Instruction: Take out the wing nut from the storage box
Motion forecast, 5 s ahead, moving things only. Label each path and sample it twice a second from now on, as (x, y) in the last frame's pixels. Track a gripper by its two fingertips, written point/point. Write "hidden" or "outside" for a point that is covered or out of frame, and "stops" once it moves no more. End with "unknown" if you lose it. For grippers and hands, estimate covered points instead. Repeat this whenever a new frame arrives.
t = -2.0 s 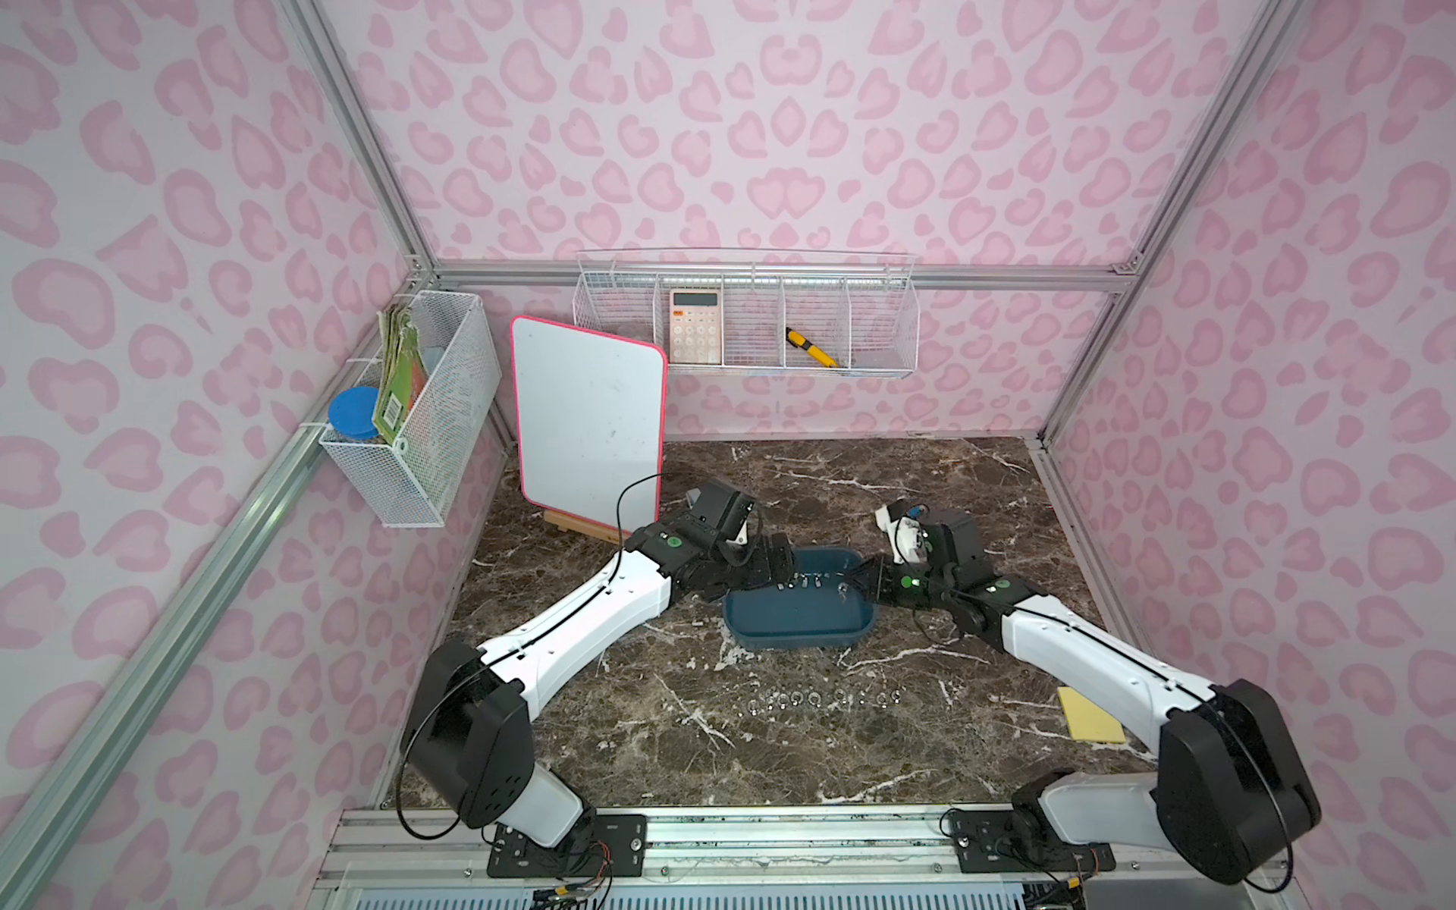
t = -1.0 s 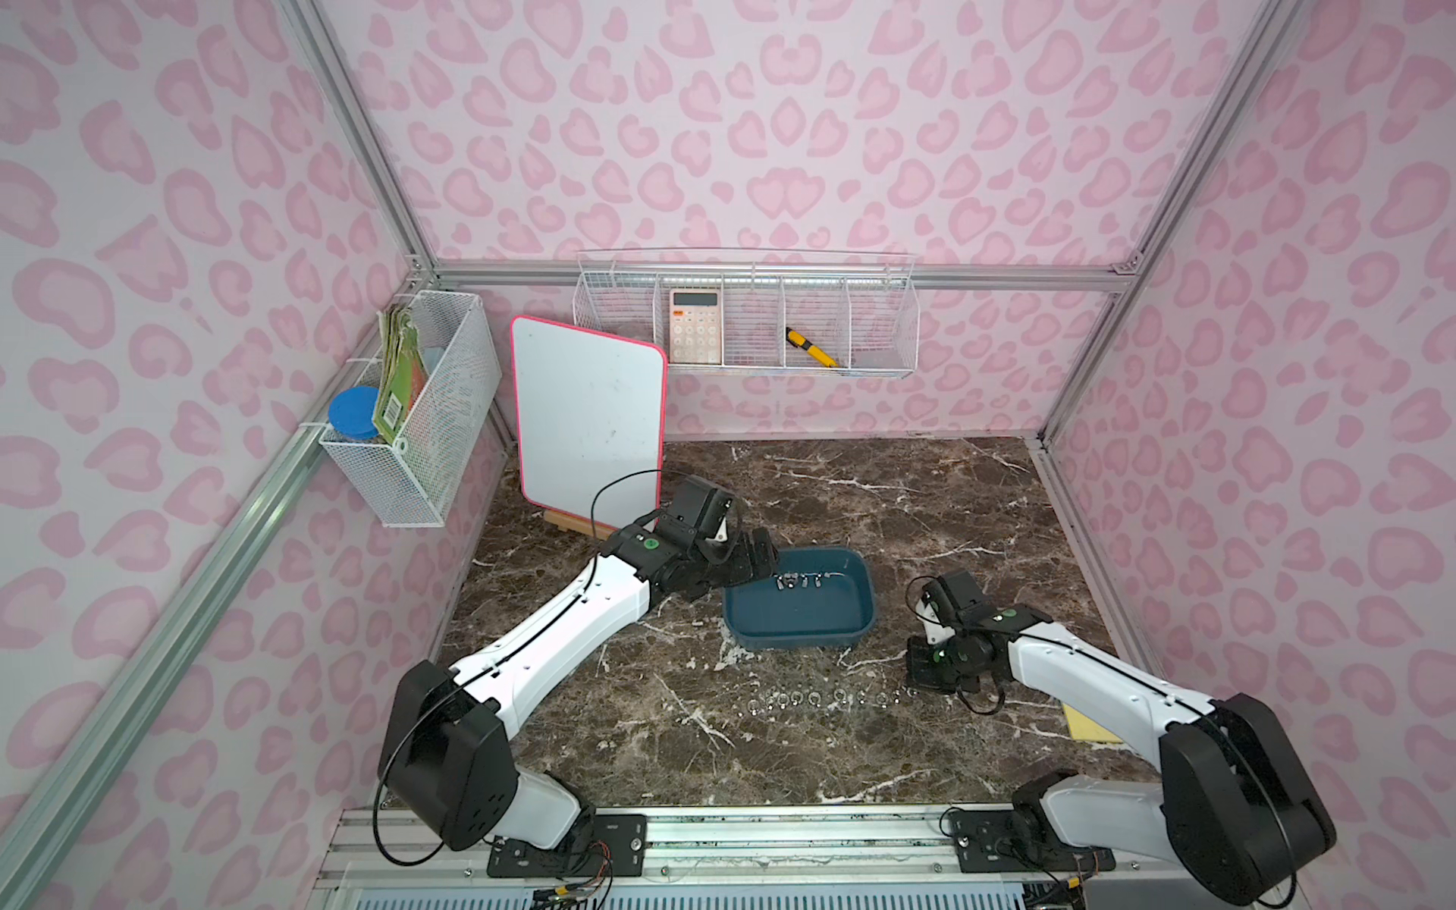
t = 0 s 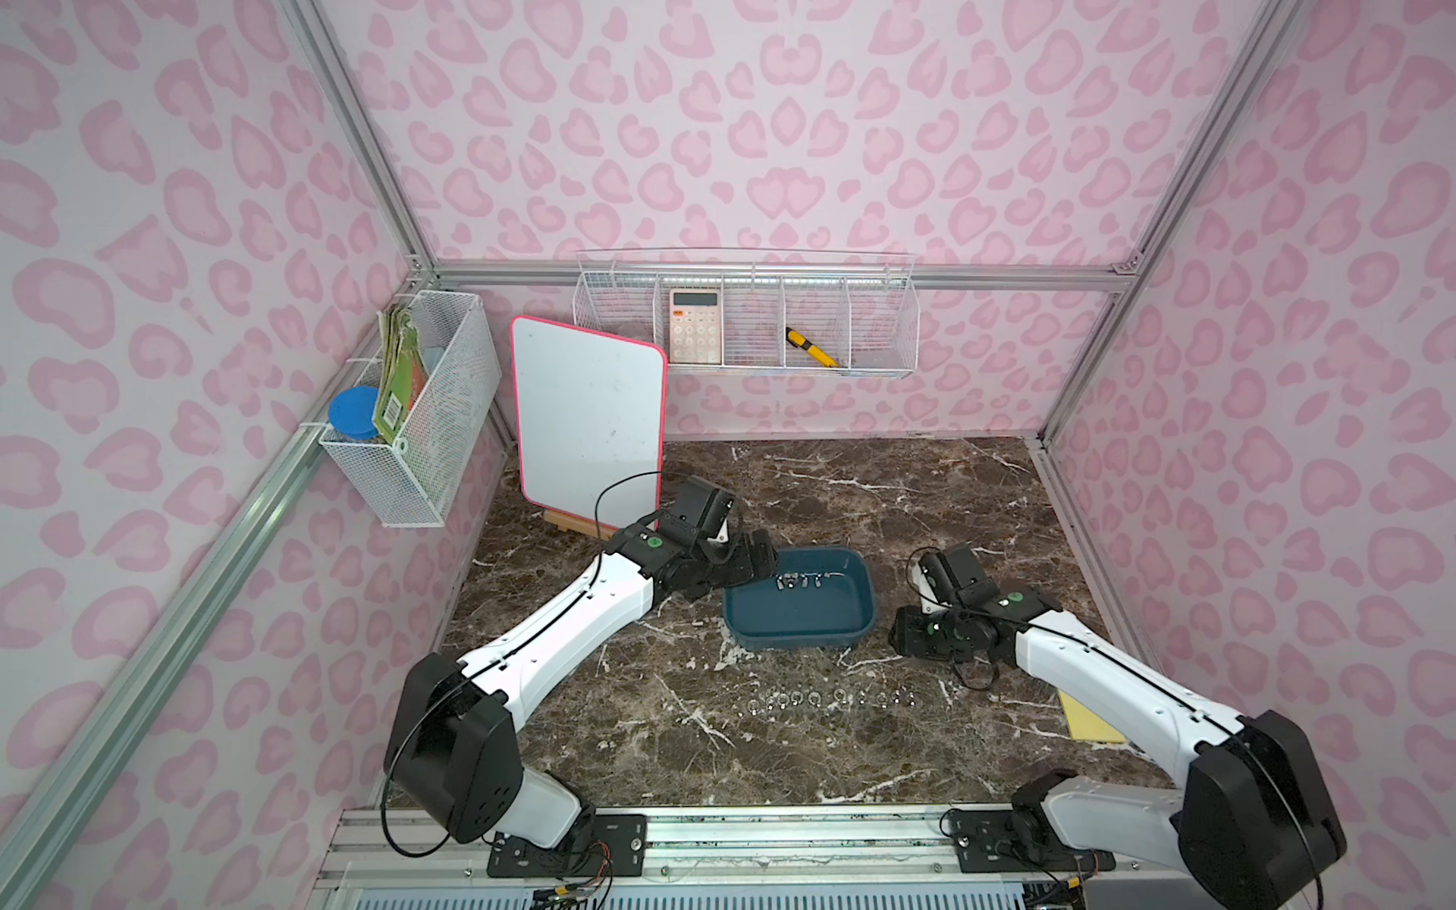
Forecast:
robot's left gripper: (727, 577)/(779, 561) (760, 573)/(784, 568) (795, 567)/(811, 567) (806, 572)/(820, 573) (810, 573)/(823, 576) (815, 575)/(823, 576) stops
robot's right gripper: (889, 640)/(917, 645) (860, 586)/(911, 594) (874, 585)/(924, 596) (881, 583)/(930, 596) (880, 584)/(929, 597) (879, 586)/(928, 599) (873, 582)/(920, 596) (852, 562)/(875, 570) (840, 554)/(848, 558) (833, 556)/(839, 558) (827, 559)/(829, 559)

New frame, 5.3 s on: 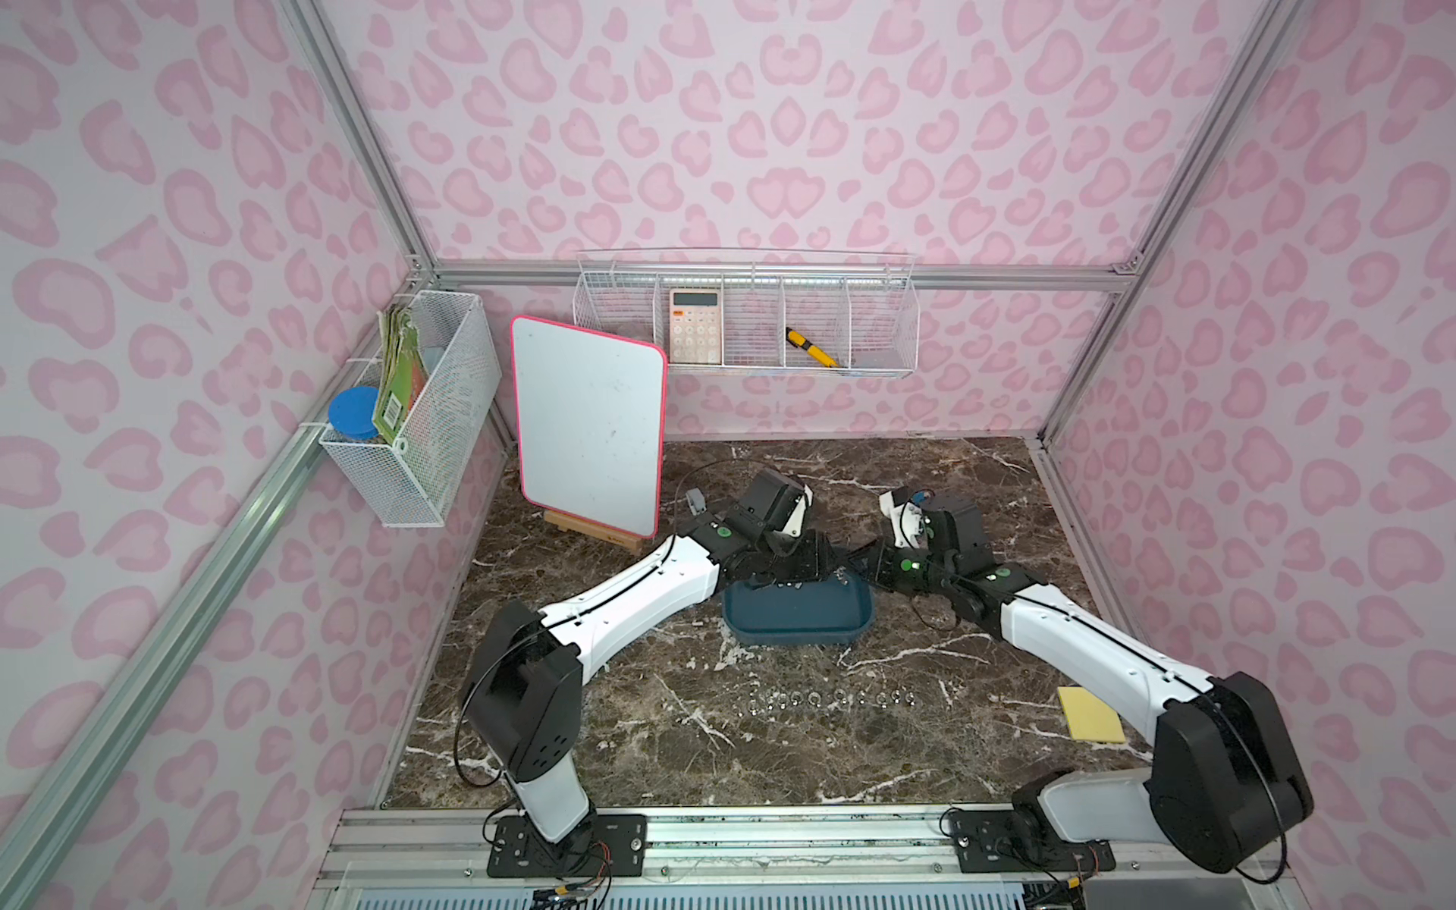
metal wing nut: (840, 573) (901, 626) (920, 680) (917, 695) stops
robot's left gripper: (813, 566)/(839, 563) (765, 562)/(816, 551) (751, 561)/(803, 549) (749, 561)/(801, 549) (749, 562)/(801, 550) (721, 562)/(773, 545) (682, 576)/(737, 558) (666, 584)/(723, 566) (656, 586)/(714, 568) stops
robot's right gripper: (842, 559)/(843, 560) (898, 612)/(899, 612) (926, 673)/(928, 673) (920, 684)/(921, 684) (913, 676)/(927, 679) (868, 607)/(897, 610) (793, 568)/(819, 566) (793, 575)/(808, 573) stops

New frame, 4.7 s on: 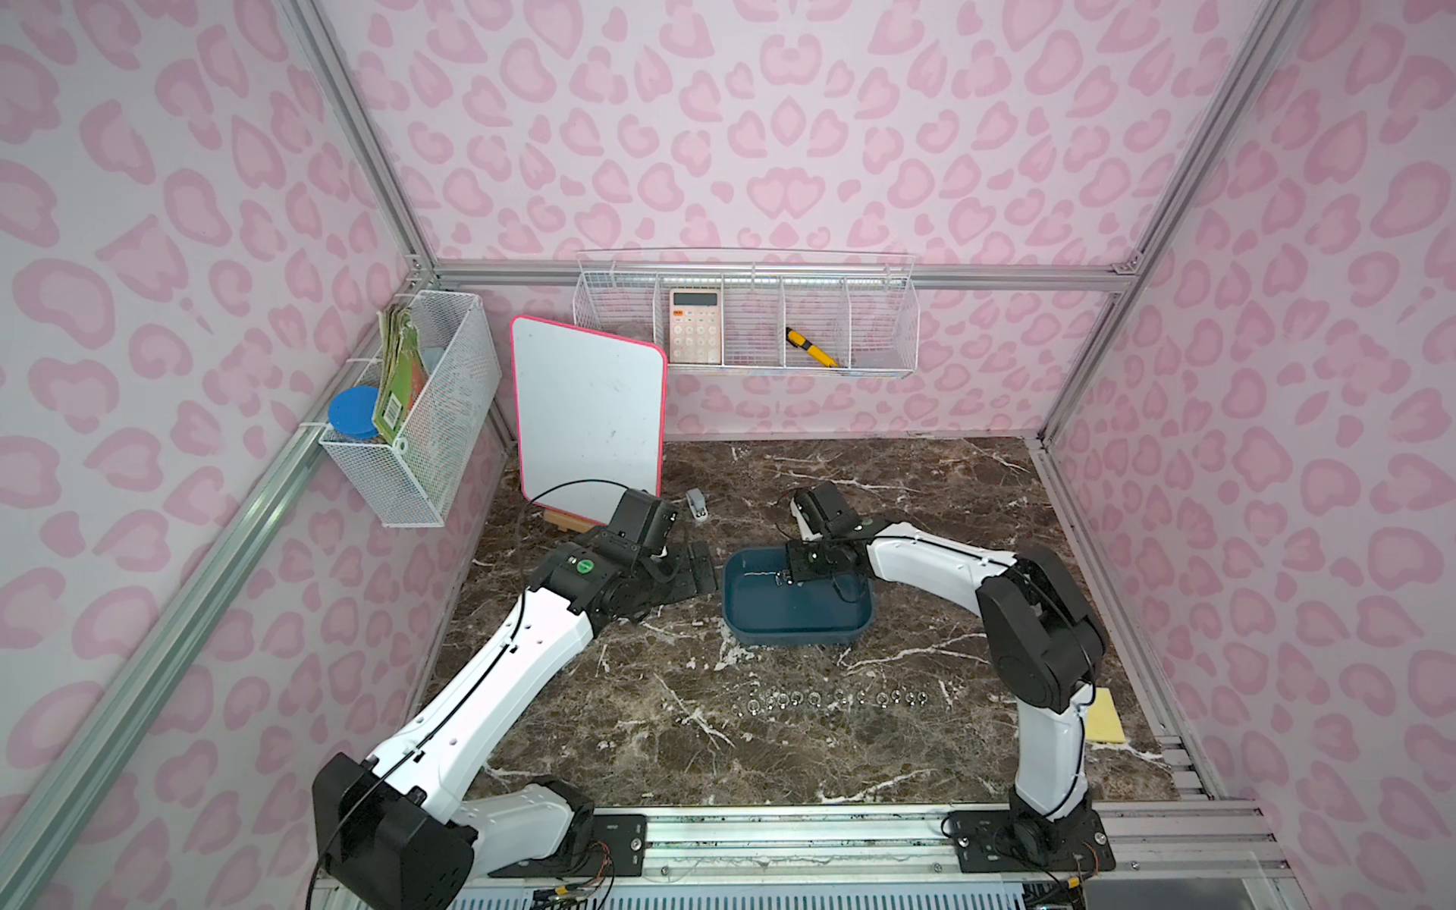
metal wing nut: (792, 580) (792, 580) (792, 580) (792, 580) (781, 578) (765, 573) (757, 564) (754, 562) (753, 564) (736, 592) (717, 643)
robot's left gripper: (655, 589)/(713, 570) (656, 590)/(714, 572) (655, 589)/(713, 571) (661, 587)/(714, 570) (698, 568)/(728, 551) (737, 556)/(750, 544) (750, 556)/(759, 547) (755, 555)/(759, 551) (756, 553)/(757, 551) (731, 577)/(733, 576) (716, 662)/(719, 661)
robot's right gripper: (790, 565)/(802, 563) (794, 570)/(804, 569) (794, 573)/(800, 572) (797, 577)/(799, 577) (784, 568)/(786, 567) (765, 565)/(767, 564) (760, 562)/(762, 562) (758, 561)/(760, 561) (754, 561)/(769, 557) (781, 560)/(812, 558) (791, 566)/(837, 564)

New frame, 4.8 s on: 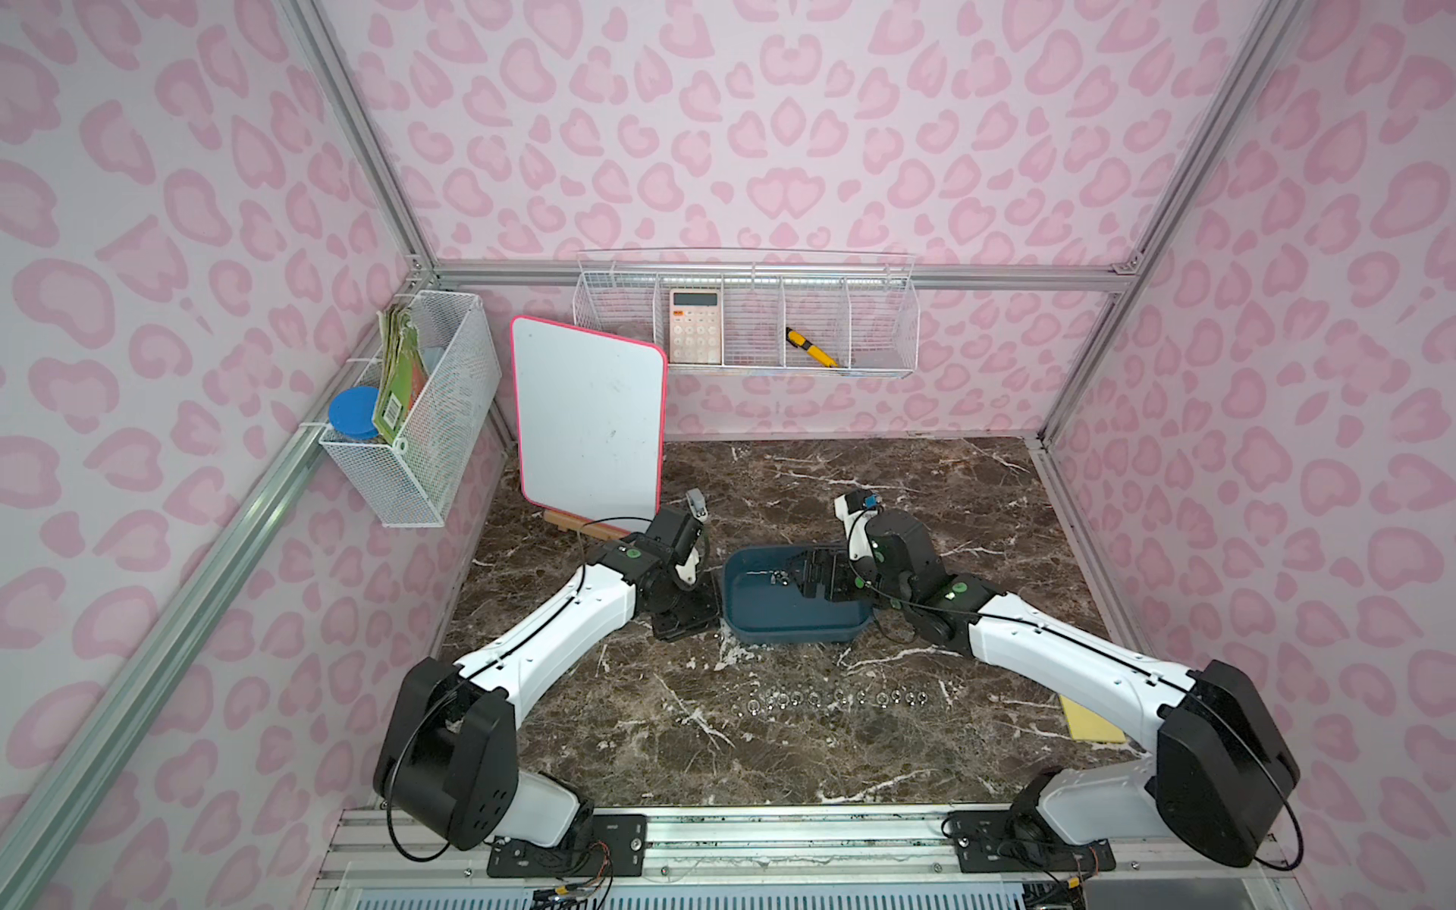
metal wing nut: (717, 621) (717, 676) (719, 698) stops
robot's left gripper: (717, 625)/(720, 624) (717, 688)/(720, 687) (718, 702)/(721, 701) (715, 693)/(732, 690) (688, 639)/(741, 626) (665, 629)/(722, 610) (658, 633)/(715, 613) (656, 635)/(713, 614) (660, 633)/(716, 612) (668, 623)/(719, 602) (706, 593)/(735, 576)
robot's right gripper: (786, 563)/(832, 562) (798, 570)/(845, 569) (802, 572)/(849, 572) (800, 569)/(848, 570) (775, 571)/(819, 578) (783, 577)/(800, 586) (781, 573)/(795, 582) (780, 575)/(790, 581) (789, 584)/(794, 587) (792, 574)/(796, 575) (774, 560)/(778, 560)

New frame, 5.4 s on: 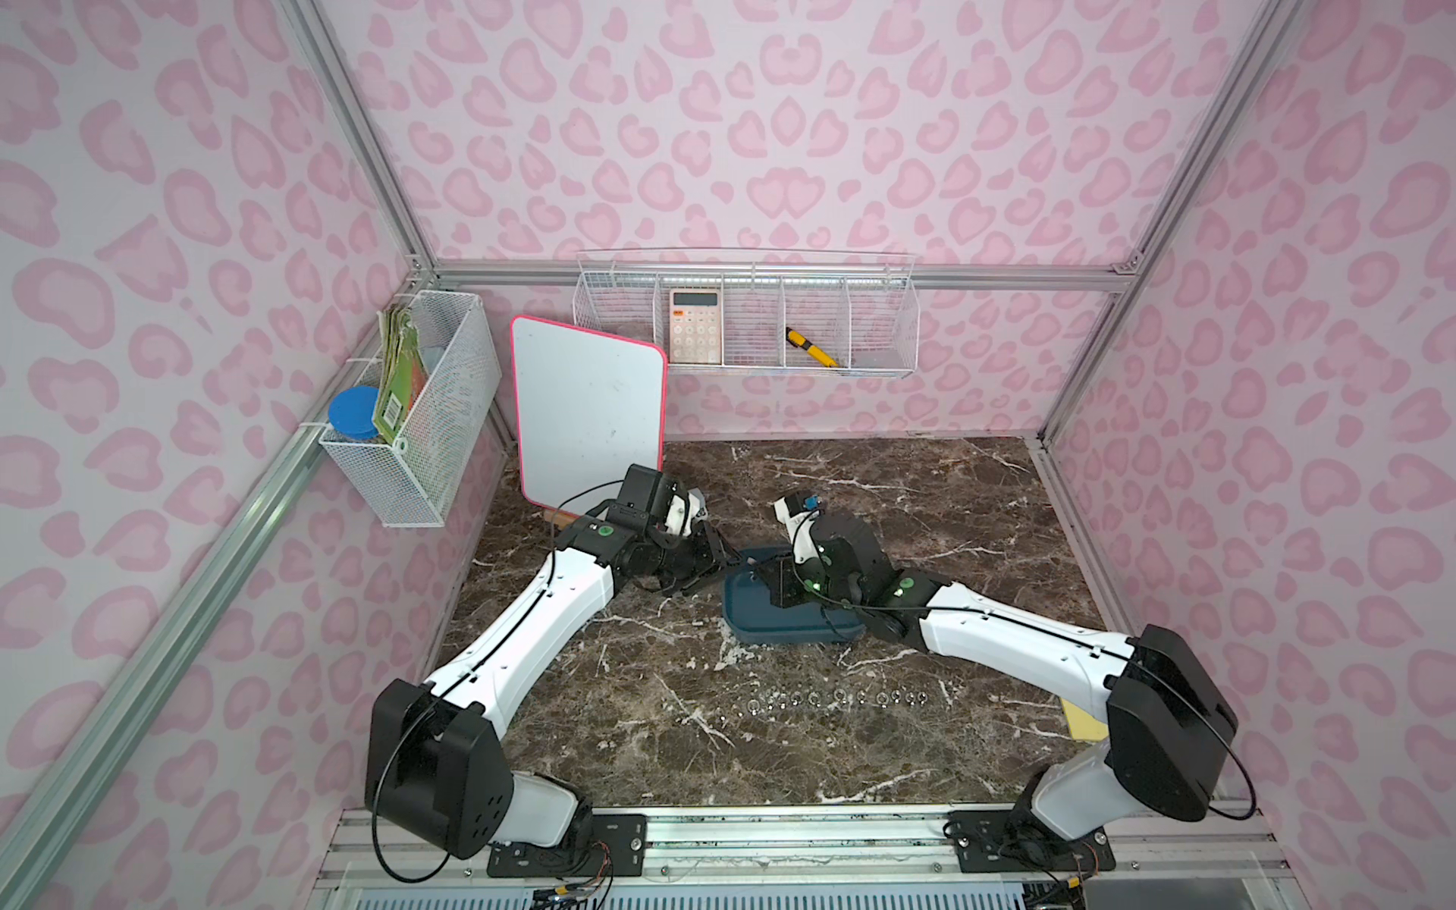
metal wing nut: (753, 571) (739, 569) (735, 572) (724, 592) (701, 638) (691, 685) (692, 706) stops
robot's left gripper: (726, 576)/(744, 563) (732, 570)/(744, 562) (739, 564)/(741, 562) (725, 581)/(727, 579) (699, 648)/(701, 646) (705, 694)/(708, 694) (700, 705)/(707, 704) (696, 671)/(724, 666) (716, 595)/(754, 592) (748, 564)/(771, 565) (762, 568)/(780, 571)
robot's right gripper: (755, 566)/(759, 566) (742, 571)/(746, 569) (738, 571)/(745, 569) (757, 564)/(787, 562) (767, 567)/(811, 571) (770, 571)/(815, 575) (772, 571)/(818, 576) (780, 569)/(826, 574) (811, 565)/(857, 572) (839, 571)/(887, 580) (847, 576)/(896, 586)

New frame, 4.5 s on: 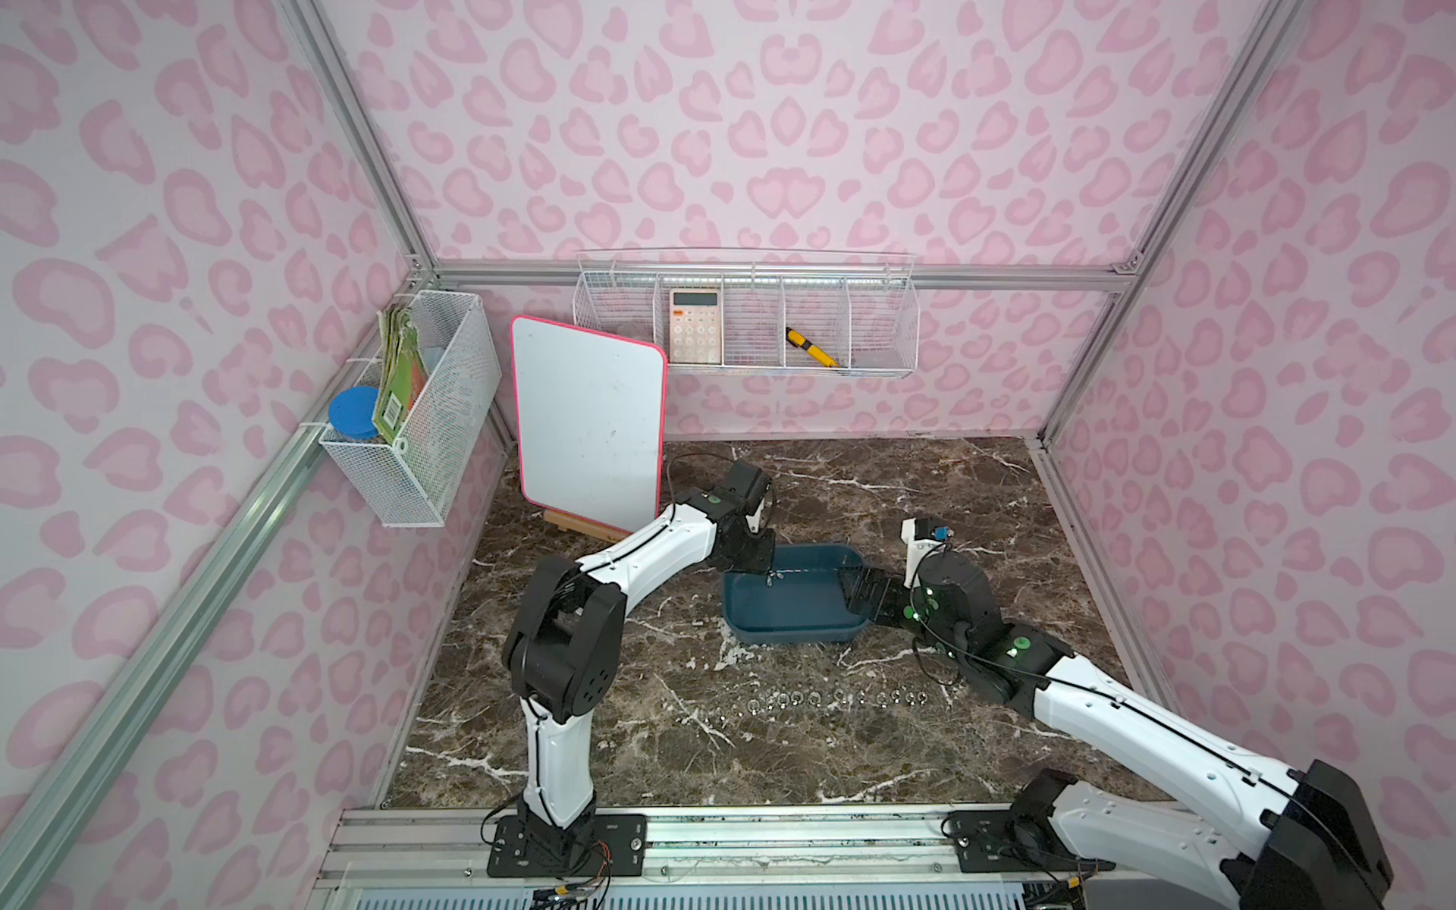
metal wing nut: (773, 578) (773, 578) (773, 578) (777, 577) (784, 574) (792, 572) (800, 570) (803, 569) (808, 576) (869, 603) (926, 662)
robot's left gripper: (748, 564)/(771, 565) (762, 568)/(780, 571) (762, 574)/(780, 577) (772, 575)/(779, 576) (777, 574)/(781, 574) (790, 576)/(794, 575) (796, 579)/(800, 578) (799, 579)/(802, 579) (789, 581)/(809, 577) (759, 560)/(791, 552) (721, 564)/(769, 549)
robot's right gripper: (839, 571)/(887, 580) (847, 576)/(896, 586) (848, 577)/(897, 588) (848, 578)/(897, 589) (843, 577)/(891, 589) (834, 564)/(853, 571) (804, 560)/(811, 563) (800, 564)/(804, 566) (804, 564)/(806, 564) (870, 589)/(871, 590) (933, 649)/(935, 650)

